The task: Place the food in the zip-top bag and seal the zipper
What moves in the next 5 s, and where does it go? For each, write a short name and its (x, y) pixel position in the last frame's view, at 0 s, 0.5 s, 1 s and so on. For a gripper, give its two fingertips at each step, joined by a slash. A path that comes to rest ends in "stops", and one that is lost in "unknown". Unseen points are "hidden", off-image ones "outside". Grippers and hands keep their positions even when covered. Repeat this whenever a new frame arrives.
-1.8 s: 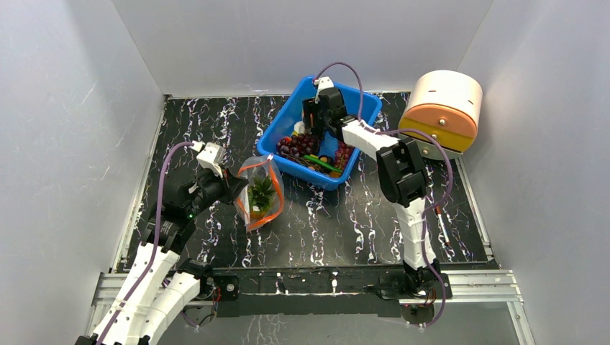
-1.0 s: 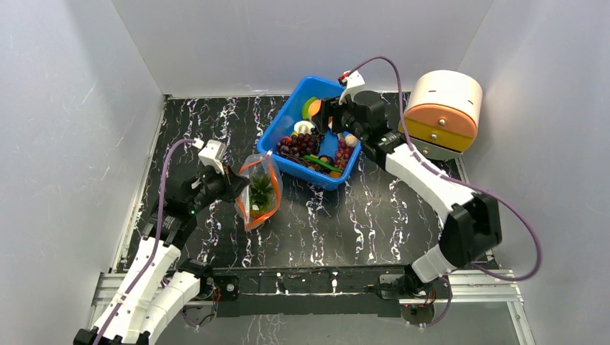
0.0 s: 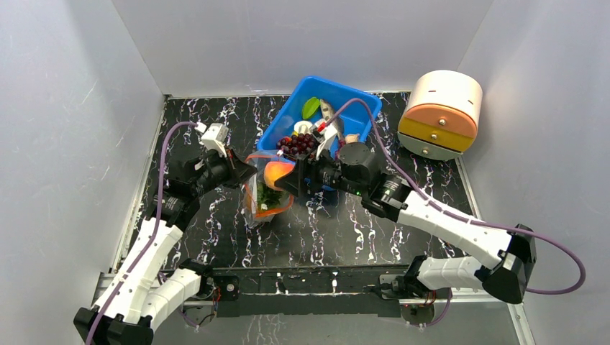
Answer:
orange toy peach: (277, 174) (272, 182) (269, 174) (268, 191) (265, 205) (261, 209) stops
robot's left gripper: (256, 168)/(256, 168) (254, 170)/(256, 170) (255, 171)/(255, 171) (254, 171)/(254, 171) (253, 171)/(253, 171) (254, 179)/(254, 179) (251, 182)/(251, 182) stops
robot's right gripper: (277, 182)/(289, 172) (268, 189)/(283, 181) (265, 179)/(281, 173) (260, 194)/(279, 187) (275, 184)/(296, 176) (301, 149)/(326, 138) (327, 131)/(345, 124) (328, 128)/(340, 122) (324, 114)/(338, 112) stops

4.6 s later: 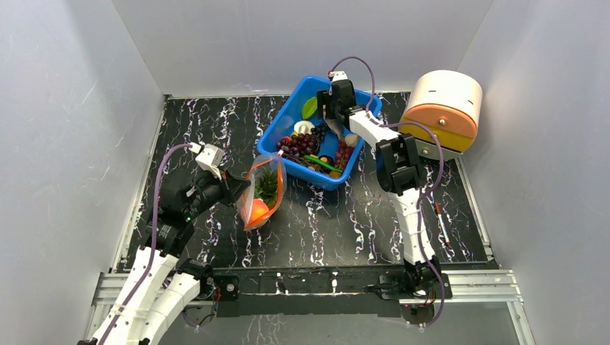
grey toy fish: (332, 120) (332, 120) (331, 119) (326, 114) (322, 108) (317, 102) (296, 126) (282, 153) (274, 176) (278, 192) (280, 206)
toy garlic bulb: (352, 140) (352, 140) (351, 141) (348, 146) (345, 152) (342, 158) (341, 159) hidden hidden hidden hidden
robot's left gripper: (249, 181)/(249, 181) (249, 181)/(249, 181) (249, 181)/(249, 181) (249, 181)/(249, 181) (248, 180)/(248, 180) (249, 180)/(249, 180) (250, 179)/(250, 179) (252, 174)/(252, 174) (253, 171)/(253, 171) (252, 170)/(252, 170) (261, 175)/(261, 175)
robot's right gripper: (320, 111)/(335, 109) (323, 113)/(335, 111) (323, 113)/(332, 111) (325, 113)/(333, 112) (327, 99)/(335, 97) (321, 93)/(329, 90) (300, 106)/(308, 100) (277, 141)/(282, 134) (263, 163)/(269, 159) (280, 189)/(287, 187) (267, 197)/(280, 195)

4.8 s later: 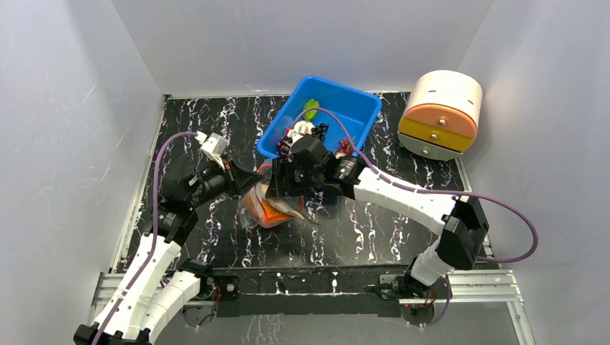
orange toy peach: (267, 213) (266, 215) (265, 215) (265, 215) (265, 215) (265, 216) (262, 218) (253, 212) (259, 212) (266, 216) (264, 215)
grey toy fish: (281, 203) (278, 210) (278, 210) (278, 209) (277, 206) (274, 202) (270, 198) (265, 194) stops
robot's right gripper: (267, 197)/(280, 195) (267, 190)/(281, 184) (298, 223)/(303, 201) (306, 243)/(303, 220) (299, 228)/(299, 219) (292, 211)/(292, 211) (282, 194)/(282, 194) (277, 202)/(277, 202) (283, 195)/(286, 188) (293, 185)/(303, 175) (287, 191)/(300, 187)

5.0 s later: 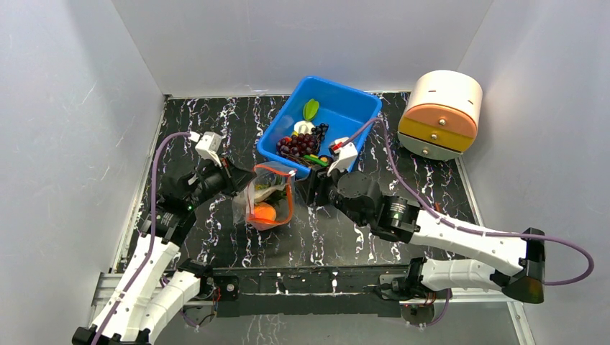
grey toy fish: (265, 193) (264, 192) (264, 190) (257, 187) (253, 190) (253, 195) stops
robot's left gripper: (254, 173)/(254, 173) (254, 172)/(254, 172) (251, 172)/(251, 172) (244, 168)/(244, 168) (248, 175)/(248, 175) (243, 178)/(251, 180) (250, 183)/(250, 183) (254, 178)/(254, 178) (255, 177)/(255, 177) (255, 177)/(255, 177) (257, 181)/(257, 181)
robot's right gripper: (296, 184)/(307, 179) (282, 199)/(293, 195) (289, 192)/(289, 192) (277, 177)/(277, 177) (286, 174)/(286, 174) (283, 179)/(283, 179) (284, 179)/(286, 179) (282, 169)/(292, 167) (257, 189)/(267, 187) (259, 182)/(265, 181) (271, 172)/(271, 172)

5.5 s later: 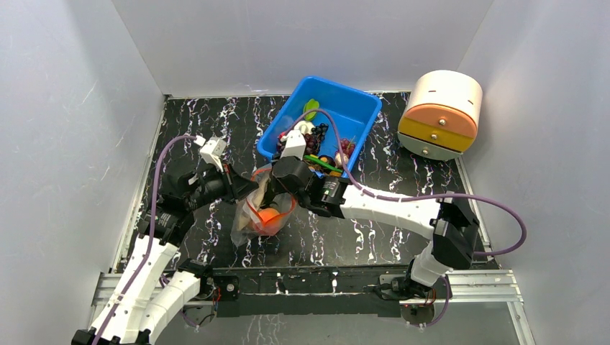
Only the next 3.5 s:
orange toy peach: (268, 220) (265, 222) (263, 223) (260, 225) (257, 226) (257, 225) stops
robot's left gripper: (257, 184)/(257, 184) (252, 180)/(252, 180) (247, 182)/(247, 182) (248, 181)/(248, 181) (250, 180)/(250, 180) (246, 178)/(246, 178) stops
robot's right gripper: (271, 174)/(274, 174) (255, 186)/(265, 180) (284, 143)/(297, 137) (308, 115)/(328, 114) (300, 103)/(324, 105) (303, 108)/(322, 110) stops

